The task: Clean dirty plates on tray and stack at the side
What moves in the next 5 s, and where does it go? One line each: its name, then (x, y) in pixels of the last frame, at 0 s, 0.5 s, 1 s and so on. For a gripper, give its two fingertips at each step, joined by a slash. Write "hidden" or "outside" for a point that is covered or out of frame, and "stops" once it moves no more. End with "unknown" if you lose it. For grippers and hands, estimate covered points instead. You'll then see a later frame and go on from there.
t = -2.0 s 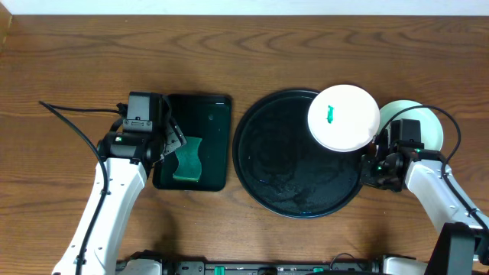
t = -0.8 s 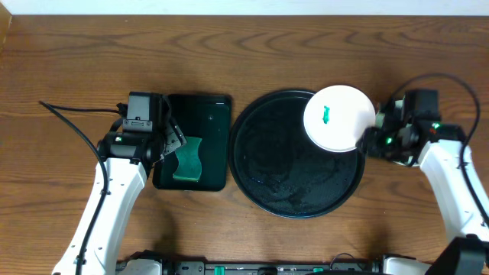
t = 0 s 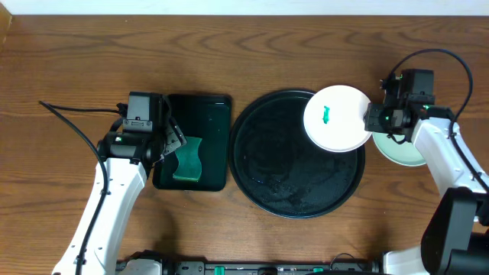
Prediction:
white plate with green smear: (339, 118) (338, 118) (328, 128) (311, 136) (304, 154) stops
robot's right gripper: (365, 117)/(380, 119) (368, 124)/(369, 124) (359, 128)/(359, 128) (345, 139)/(345, 139) (335, 158)/(335, 158) (332, 134)/(347, 137) (334, 147)/(343, 148) (334, 156)/(336, 156) stops

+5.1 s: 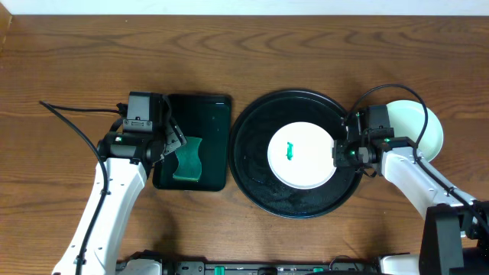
robot's left gripper: (145, 147)/(173, 133) (145, 147)/(173, 133) (145, 147)/(173, 133) (145, 147)/(173, 133) (145, 147)/(173, 133) (155, 156)/(178, 145) (172, 157)/(193, 153) (175, 153)/(197, 149) (175, 153)/(195, 149) (177, 157)/(196, 154) (177, 157)/(196, 154)

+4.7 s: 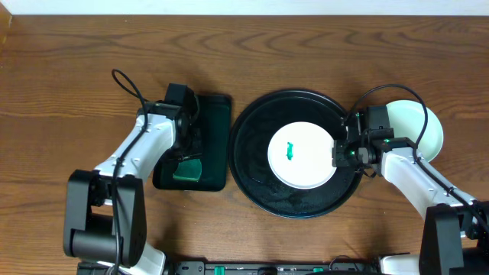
robot's left gripper: (178, 157)/(197, 154) (177, 157)/(195, 154) (177, 160)/(195, 156) (180, 162)/(194, 159) stops

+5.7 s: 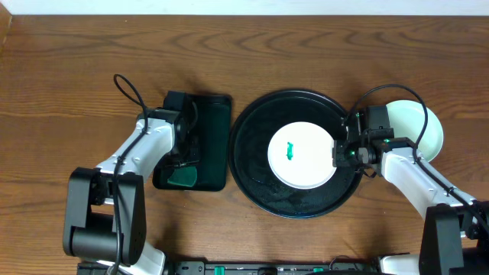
green sponge: (184, 164) (183, 164) (182, 161) (175, 138) (181, 138) (185, 143) (187, 147) stops
robot's left gripper: (175, 165)/(192, 162) (177, 166)/(189, 163) (182, 161)/(184, 161) (172, 133)/(174, 133) (181, 136)/(183, 135) (186, 143)/(188, 142) stops
robot's right gripper: (337, 154)/(337, 154) (337, 154)/(337, 154) (337, 154)/(337, 154) (337, 154)/(337, 154) (335, 154)/(339, 154) (335, 152)/(338, 152) (335, 152)/(337, 152) (335, 152)/(335, 152) (326, 150)/(330, 150) stops

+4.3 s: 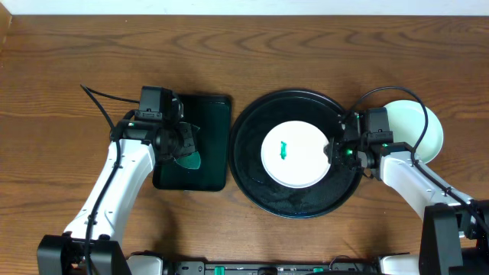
green sponge: (187, 147) (187, 147) (187, 147) (187, 147) (182, 132) (174, 103) (213, 115) (263, 139) (280, 149) stops
robot's left gripper: (187, 144)/(189, 144) (187, 144)/(189, 144) (187, 144)/(189, 144) (187, 144)/(189, 144) (180, 143)/(182, 143) (168, 99)/(170, 98) (216, 109)/(218, 109) (265, 137)/(267, 137) (277, 147)/(279, 147) (281, 143)/(282, 143) (282, 141)/(284, 141)

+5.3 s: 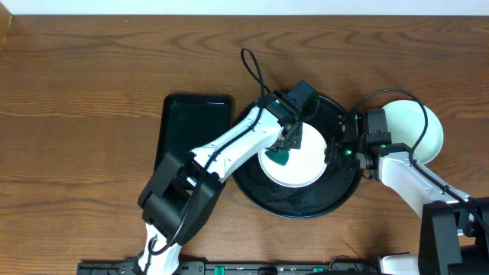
robot's left gripper: (280, 141)/(282, 141) (276, 146)/(278, 146) (277, 147)/(279, 147) (281, 147)/(283, 148) (285, 136)/(287, 136) (270, 142)/(273, 142) (266, 142)/(277, 143) (265, 144)/(275, 145) (266, 146)/(279, 148) (268, 147)/(277, 148) (273, 146)/(275, 146)

